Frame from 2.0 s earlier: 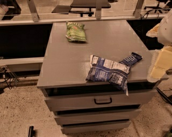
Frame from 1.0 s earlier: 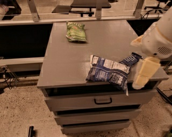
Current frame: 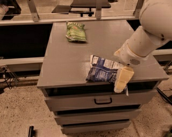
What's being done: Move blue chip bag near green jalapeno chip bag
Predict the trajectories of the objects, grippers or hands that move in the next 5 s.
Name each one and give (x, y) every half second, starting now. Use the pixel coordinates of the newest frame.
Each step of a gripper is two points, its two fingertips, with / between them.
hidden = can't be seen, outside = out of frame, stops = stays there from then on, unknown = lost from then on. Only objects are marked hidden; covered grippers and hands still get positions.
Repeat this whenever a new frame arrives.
blue chip bag: (109, 72) (107, 71) (105, 70) (103, 62) (101, 55) (101, 48) (102, 41) (102, 31) (94, 29) (83, 32) (72, 35)
green jalapeno chip bag: (76, 32) (76, 32) (76, 32) (76, 32) (76, 32) (76, 32) (76, 32) (76, 32) (74, 31) (70, 29) (66, 28)
robot gripper: (117, 91)/(114, 54) (114, 86)/(113, 59) (111, 81)/(111, 63) (110, 72)/(110, 56) (108, 62)/(109, 49) (108, 54)/(109, 43) (109, 49)/(110, 37) (109, 39)/(109, 26) (101, 37)/(101, 25) (89, 40)/(89, 29) (77, 42)/(76, 32)

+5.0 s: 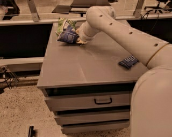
blue chip bag: (72, 35) (72, 35) (72, 35) (72, 35) (72, 36) (73, 37) (73, 40) stops
robot gripper: (77, 42)/(76, 32) (77, 42)/(76, 32) (78, 42)/(77, 32) (78, 42)/(77, 32) (78, 42)/(76, 31) (78, 43)/(76, 28) (79, 45)/(77, 22) (79, 45)/(77, 22) (79, 45)/(77, 22) stops

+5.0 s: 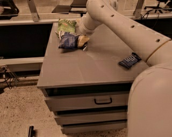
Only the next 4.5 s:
robot gripper: (79, 46)/(77, 21) (79, 46)/(77, 21) (79, 47)/(77, 21) (80, 47)/(77, 21) (80, 47)/(76, 24) (81, 45)/(76, 20) (83, 40)/(76, 3) (87, 36)/(80, 0) (93, 32)/(88, 0) (98, 30)/(94, 0)

